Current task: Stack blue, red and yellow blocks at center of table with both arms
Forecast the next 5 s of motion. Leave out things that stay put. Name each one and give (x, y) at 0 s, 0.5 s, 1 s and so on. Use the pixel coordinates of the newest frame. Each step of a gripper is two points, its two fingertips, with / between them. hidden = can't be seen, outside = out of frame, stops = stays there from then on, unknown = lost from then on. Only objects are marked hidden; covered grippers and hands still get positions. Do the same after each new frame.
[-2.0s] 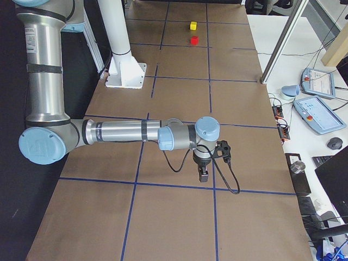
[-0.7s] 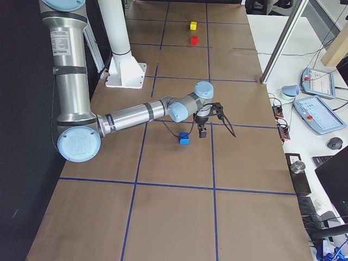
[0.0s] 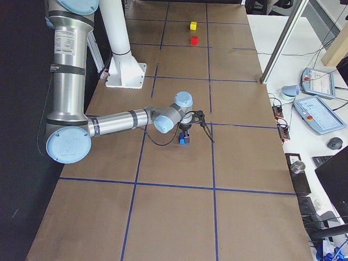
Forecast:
blue block: (184, 138) (184, 138) (186, 133) (192, 118) (198, 87) (196, 83) (193, 80) (191, 76) stops
robot's right gripper: (185, 129)/(187, 142) (181, 133)/(183, 146) (181, 136)/(183, 144) (189, 117)/(191, 124) (195, 86)/(196, 92) (193, 72)/(193, 77) (189, 73)/(189, 78) (189, 73)/(189, 79) (191, 70)/(192, 77) (211, 71)/(213, 80) (225, 96)/(231, 107)

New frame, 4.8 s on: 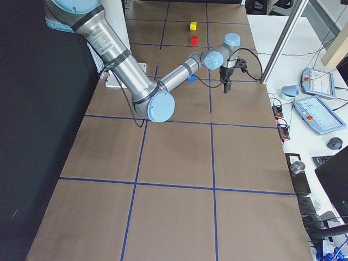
red block: (195, 40) (195, 40) (195, 40) (195, 40) (195, 40) (195, 40) (195, 40) (195, 40) (195, 43) (195, 51) (195, 59)
robot's left gripper: outside outside outside (200, 5)/(196, 10) (197, 24)/(194, 29) (196, 32)/(193, 37) (195, 38)/(192, 43) (195, 40)/(193, 45) (195, 41)/(193, 44) (197, 42)/(196, 45) (196, 57)/(196, 61)
robot's right gripper: (222, 85)/(226, 96) (222, 121)/(230, 134) (199, 162)/(205, 179) (187, 171)/(191, 190) stops

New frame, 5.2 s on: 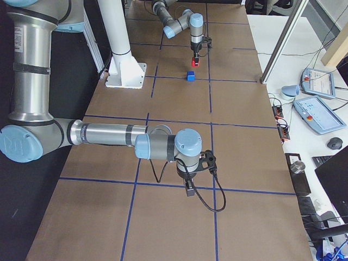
red block: (195, 62) (192, 68) (190, 70) stops
robot's left gripper: (195, 63)/(195, 67) (191, 69)/(192, 73) (190, 70)/(191, 74) (190, 70)/(191, 75) (190, 71)/(190, 75) (189, 70)/(190, 76) (194, 62)/(194, 70) (200, 39)/(198, 45) (200, 16)/(197, 22) (193, 13)/(191, 17) (193, 17)/(192, 21)

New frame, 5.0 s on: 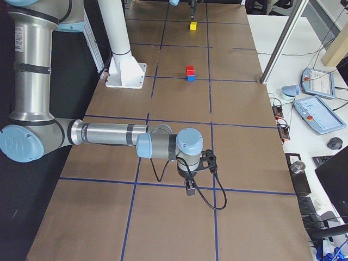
yellow block: (193, 26) (193, 26) (193, 26) (195, 27) (197, 28) (204, 31) (203, 40) (197, 51) (192, 63) stops
robot's left gripper: (193, 17)/(192, 21) (193, 21)/(192, 25) (192, 23)/(191, 28) (191, 27)/(190, 30) (194, 28)/(194, 31) (203, 29)/(203, 32) (200, 40)/(200, 44) (191, 56)/(190, 60) (189, 62)/(189, 67) stops

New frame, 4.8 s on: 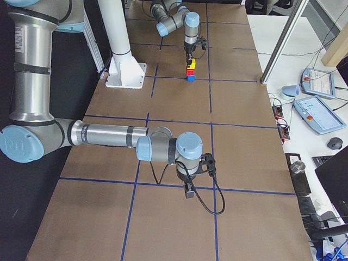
robot's left gripper: (187, 63)/(188, 68) (187, 64)/(188, 69) (187, 64)/(188, 69) (187, 63)/(188, 69) (189, 60)/(190, 68) (195, 42)/(194, 49) (204, 17)/(201, 23) outside/(199, 3) outside/(188, 1) stops

